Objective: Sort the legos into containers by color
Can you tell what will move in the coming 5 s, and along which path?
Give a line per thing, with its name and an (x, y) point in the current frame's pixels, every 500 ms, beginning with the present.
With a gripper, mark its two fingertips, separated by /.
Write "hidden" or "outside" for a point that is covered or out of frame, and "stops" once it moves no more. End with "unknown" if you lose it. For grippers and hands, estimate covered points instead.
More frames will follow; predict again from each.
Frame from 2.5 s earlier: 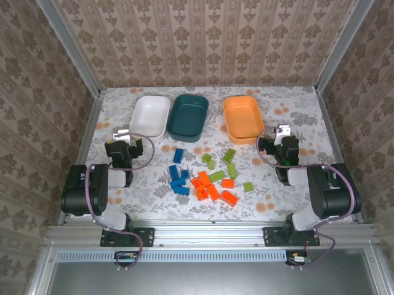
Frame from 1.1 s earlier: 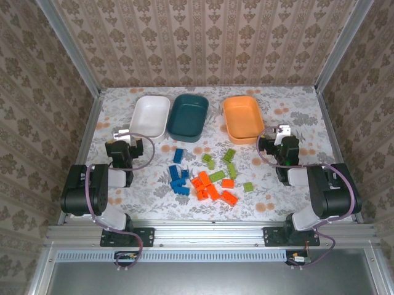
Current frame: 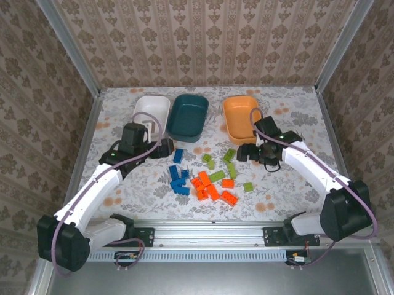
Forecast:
small square green brick: (248, 187) (249, 187) (250, 187) (249, 181) (240, 148) (237, 122) (238, 127) stops
robot's left gripper: (148, 145)/(169, 144) (152, 159)/(172, 158) (152, 160)/(172, 160) (152, 160)/(172, 160) (152, 163)/(172, 163) (151, 167)/(171, 166) (151, 169)/(171, 168) (152, 167)/(172, 165) (157, 165)/(175, 162) stops
robot's right gripper: (242, 157)/(262, 160) (241, 178)/(256, 178) (243, 185)/(255, 184) (246, 185)/(253, 185) (233, 136)/(240, 136) (235, 120)/(240, 120) (235, 122)/(244, 123) (231, 121)/(245, 120) (226, 169)/(240, 166) (226, 169)/(237, 167) (230, 167)/(236, 166)

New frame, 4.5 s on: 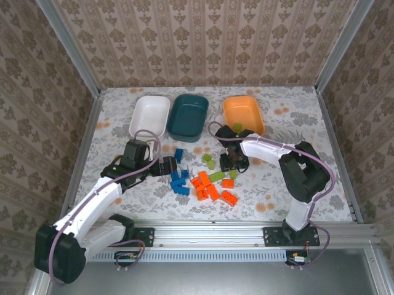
long green brick: (232, 171) (235, 172) (240, 138) (242, 119) (243, 119) (243, 122) (244, 124) (244, 124) (244, 124) hidden hidden
robot's left gripper: (155, 166)/(174, 164) (155, 167)/(174, 164) (155, 167)/(174, 165) (154, 169)/(173, 166) (154, 171)/(173, 168) (154, 171)/(173, 168) (155, 171)/(173, 168) (159, 171)/(178, 169) stops
robot's right gripper: (227, 169)/(237, 167) (230, 167)/(236, 166) (234, 136)/(239, 136) (240, 109)/(245, 109) (241, 117)/(249, 117) (241, 114)/(256, 116) (231, 138)/(252, 139) (228, 152)/(246, 162) (226, 154)/(238, 162) (225, 157)/(232, 161) (228, 151)/(233, 155)

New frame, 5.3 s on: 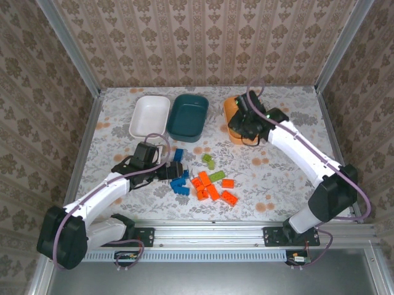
rectangular green brick: hidden (240, 107) (237, 116) hidden hidden (237, 116) (237, 116) hidden (237, 116) stops
long orange brick: (229, 198) (229, 198) (229, 198) (229, 198) (229, 198) (229, 198) (229, 193) (205, 144) (189, 120) (184, 121) (183, 122)
robot's left gripper: (162, 172)/(180, 170) (160, 173)/(179, 171) (158, 174)/(177, 172) (156, 169)/(175, 168) (163, 171)/(179, 168) (162, 170)/(179, 167) (162, 170)/(178, 167) (157, 170)/(173, 166) (151, 171)/(167, 166) (151, 173)/(167, 167) (152, 170)/(168, 164)
robot's right gripper: (234, 125)/(239, 129) (237, 106)/(242, 109) (232, 109)/(243, 114) (225, 121)/(238, 121) (221, 192)/(234, 186) (224, 202)/(235, 195) (227, 197)/(233, 194) (205, 133)/(212, 133) (183, 118)/(189, 119) (183, 113)/(193, 115) (205, 132)/(219, 123)

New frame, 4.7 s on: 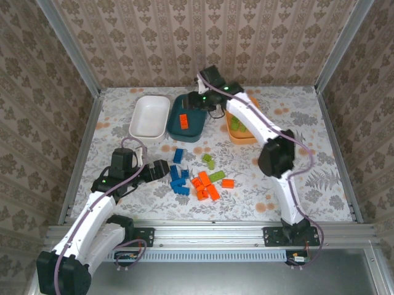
robot's right gripper: (185, 106)/(197, 107) (212, 175)/(222, 159) (225, 186)/(229, 169) (227, 188)/(231, 171) (229, 186)/(233, 174) (229, 177)/(233, 170) (214, 139)/(222, 132) (225, 177)/(235, 166) (228, 181)/(236, 172) (230, 173)/(234, 169) (192, 109)/(198, 109)

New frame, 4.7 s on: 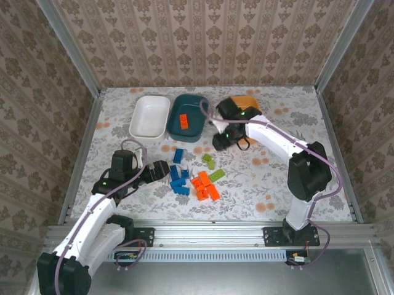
short orange brick: hidden hidden (190, 116) (197, 118) stops
long orange brick: (213, 192) (213, 192) (213, 192) (213, 192) (213, 192) (213, 192) (214, 192) (215, 185) (216, 175) (202, 140) (192, 116)
robot's right gripper: (217, 147)/(223, 144) (186, 108)/(191, 109) (184, 109)/(193, 111) (190, 93)/(202, 92) (212, 172)/(224, 167) (208, 189)/(219, 183) (211, 194)/(222, 188) (214, 193)/(221, 189) (215, 185)/(221, 182) (193, 123)/(199, 124) (186, 116)/(193, 117)

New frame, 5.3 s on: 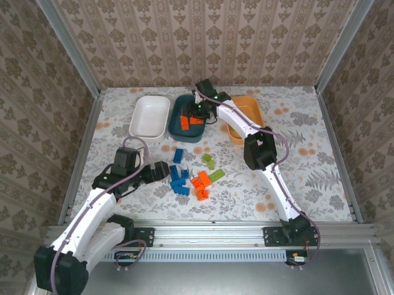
long blue brick: (178, 155) (178, 155) hidden hidden hidden hidden (147, 117) (150, 119) stops
robot's left gripper: (149, 175)/(167, 169) (155, 166)/(174, 164) (168, 155)/(184, 158) (173, 159)/(186, 162) (176, 159)/(181, 161) (157, 137)/(162, 137) (144, 118)/(149, 117) (146, 120)/(154, 120) (147, 121)/(159, 121) (161, 165)/(178, 166) (164, 173)/(181, 170)
robot's right gripper: (185, 114)/(193, 115) (192, 115)/(202, 114) (223, 160)/(233, 159) (222, 158)/(232, 158) (222, 160)/(233, 160) (220, 162)/(230, 161) (219, 173)/(229, 172) (227, 176)/(237, 176) (227, 177)/(238, 176) (222, 179)/(233, 178) (222, 180)/(232, 179)

